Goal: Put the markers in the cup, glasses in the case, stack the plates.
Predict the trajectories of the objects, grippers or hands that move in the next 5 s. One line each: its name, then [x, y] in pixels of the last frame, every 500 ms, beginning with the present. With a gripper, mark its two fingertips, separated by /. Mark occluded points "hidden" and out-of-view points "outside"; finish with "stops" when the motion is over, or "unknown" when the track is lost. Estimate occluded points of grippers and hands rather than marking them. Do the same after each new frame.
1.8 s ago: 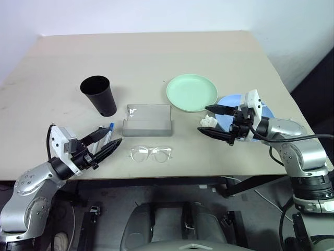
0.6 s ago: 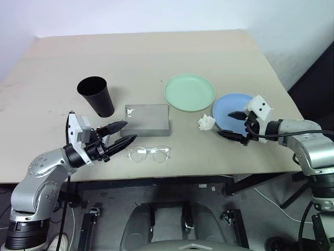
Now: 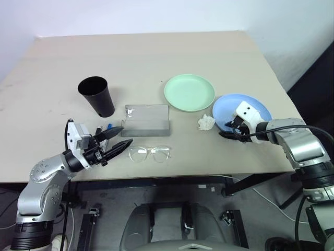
blue plate: [242, 115] [242, 107] [213, 75] [187, 78] [181, 86] [181, 90] stops
crumpled white tissue: [207, 123] [204, 121] [199, 121] [199, 121] [199, 121] [199, 121] [199, 121] [198, 121] [198, 120] [198, 115] [191, 98]
clear eyeglasses: [149, 154] [148, 152] [144, 154] [144, 154] [143, 154] [143, 154] [144, 154] [143, 155] stops
grey glasses case: [146, 121] [145, 120] [139, 122] [139, 121] stops
black-capped marker: [95, 143] [94, 143] [89, 145] [89, 145] hidden hidden [88, 145] [87, 146] stops
blue-capped marker: [105, 142] [104, 142] [99, 144] [98, 144] [98, 145] [98, 145] [98, 144] [97, 145] stops
left gripper: [124, 128]/[133, 139] [120, 129]/[128, 141] [122, 128]/[131, 139] [124, 125]/[133, 137] [125, 122]/[134, 134] [124, 122]/[134, 134] [123, 126]/[132, 139] [119, 125]/[130, 140] [116, 123]/[129, 140] [111, 123]/[125, 142] [106, 123]/[121, 141]
right gripper: [224, 124]/[219, 133] [229, 118]/[226, 121] [206, 86]/[202, 89] [178, 90]/[176, 93] [171, 98]/[168, 105] [174, 93]/[168, 108] [191, 82]/[181, 101] [195, 95]/[184, 111] [199, 108]/[187, 122] [200, 110]/[193, 118] [191, 95]/[189, 98]

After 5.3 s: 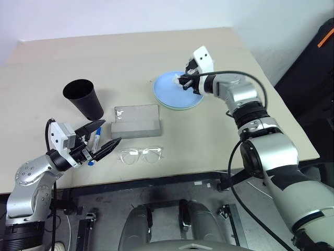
crumpled white tissue: [180, 80] [174, 87] [171, 89] [172, 89] [171, 89] [171, 89] [171, 89] [171, 89] [170, 89] [169, 89] hidden
clear eyeglasses: [141, 155] [140, 155] [139, 155] [140, 155] [138, 155] [138, 155] [138, 155] [138, 155] [138, 155] [134, 152] [130, 136]
left gripper: [105, 120]/[122, 138] [105, 119]/[121, 137] [105, 121]/[122, 139] [104, 128]/[117, 151] [111, 154]/[119, 179] [89, 155]/[102, 179] [88, 154]/[102, 176] [89, 155]/[102, 176] [91, 157]/[103, 179] [93, 157]/[104, 179] [93, 155]/[105, 177]
right gripper: [179, 77]/[177, 81] [179, 75]/[168, 87] [171, 69]/[159, 85] [159, 88]/[150, 106] [157, 114]/[152, 135] [146, 124]/[143, 146] [142, 135]/[140, 154] [140, 143]/[139, 154] [137, 150]/[135, 159] [134, 150]/[133, 154] [130, 133]/[129, 138]

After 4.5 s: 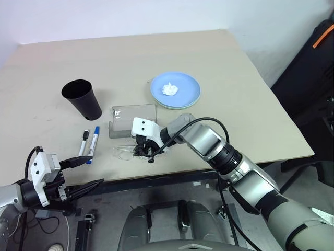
clear eyeglasses: [134, 152] [130, 136] [127, 119] [127, 124] [130, 130] [131, 129] [131, 128] [132, 127] [132, 127] [131, 128] [128, 135]
grey glasses case: [134, 121] [133, 122] [133, 122] [132, 123] [132, 124] [132, 129] [132, 134] [133, 138] stops
left gripper: [93, 157]/[104, 179] [93, 155]/[105, 177] [93, 154]/[106, 175] [94, 154]/[108, 175] [96, 155]/[110, 175] [99, 154]/[112, 174] [101, 153]/[114, 173] [103, 153]/[116, 173] stops
right gripper: [134, 150]/[133, 154] [130, 133]/[129, 138] [126, 117]/[125, 121] [126, 122]/[126, 127] [130, 129]/[129, 135] [129, 126]/[128, 137] [129, 123]/[126, 140] [129, 121]/[125, 139] [129, 125]/[126, 136] [128, 126]/[126, 131] [128, 134]/[127, 138]

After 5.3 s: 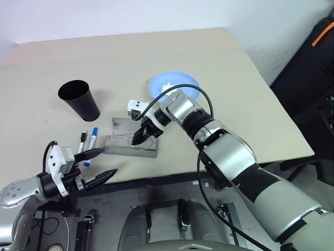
grey glasses case: [133, 138] [133, 140] [133, 140] [133, 140] [133, 140] [132, 143] [130, 147] stops
left gripper: [105, 149]/[118, 169] [105, 151]/[118, 171] [105, 151]/[118, 171] [105, 150]/[118, 170] [101, 150]/[113, 169] [98, 148]/[110, 166] [91, 145]/[104, 162] [79, 144]/[93, 159] [62, 138]/[82, 146] [55, 142]/[78, 145] [70, 140]/[92, 146]
right gripper: [133, 141]/[131, 145] [134, 143]/[132, 150] [135, 133]/[131, 147] [136, 103]/[128, 115] [133, 120]/[129, 126] [130, 135]/[129, 138] [135, 141]/[130, 151] [139, 130]/[133, 147] [141, 101]/[135, 119] [164, 88]/[158, 106] [172, 107]/[171, 132]

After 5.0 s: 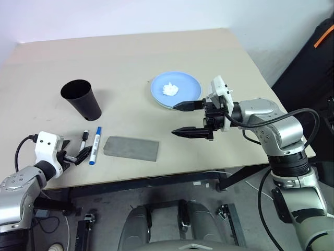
blue plate: [176, 89] [175, 89] [174, 89] [172, 90] [169, 91] stops
crumpled white tissue: [170, 89] [169, 89] [168, 89] [167, 90] [163, 91] stops
grey glasses case: [131, 149] [130, 149] [130, 149] [128, 149] [125, 151] stops
black-capped marker: [82, 147] [79, 147] [70, 148] [65, 151] [63, 154] [61, 156] [66, 154] [68, 130] [61, 86] [52, 58] hidden
left gripper: [70, 140]/[92, 146] [76, 140]/[88, 143] [71, 142]/[77, 143] [68, 145]/[72, 146] [67, 149]/[70, 150] [64, 150]/[67, 152] [67, 149]/[71, 151] [68, 124]/[72, 126] [60, 80]/[65, 82] [48, 53]/[56, 55] [45, 61]/[65, 66]

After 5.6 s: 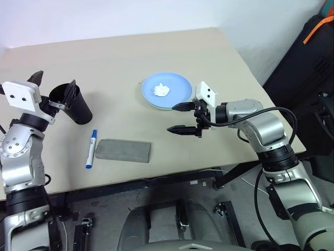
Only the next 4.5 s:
blue-capped marker: [92, 149] [92, 149] [93, 149] [94, 149] [90, 149] [85, 149] [91, 144] [103, 103] [70, 65] [55, 62]
left gripper: [42, 71]/[75, 80] [51, 94]/[81, 100] [59, 119]/[87, 122] [66, 145]/[93, 144] [71, 142]/[91, 141] [77, 143]/[88, 143] [91, 138]/[96, 139] [102, 96]/[109, 99] [66, 59]/[74, 60] [50, 55]/[57, 56]
right gripper: [172, 108]/[166, 129] [172, 107]/[168, 129] [173, 106]/[171, 128] [174, 105]/[173, 128] [175, 104]/[173, 127] [176, 104]/[173, 126] [176, 104]/[173, 125] [176, 104]/[171, 125] stops

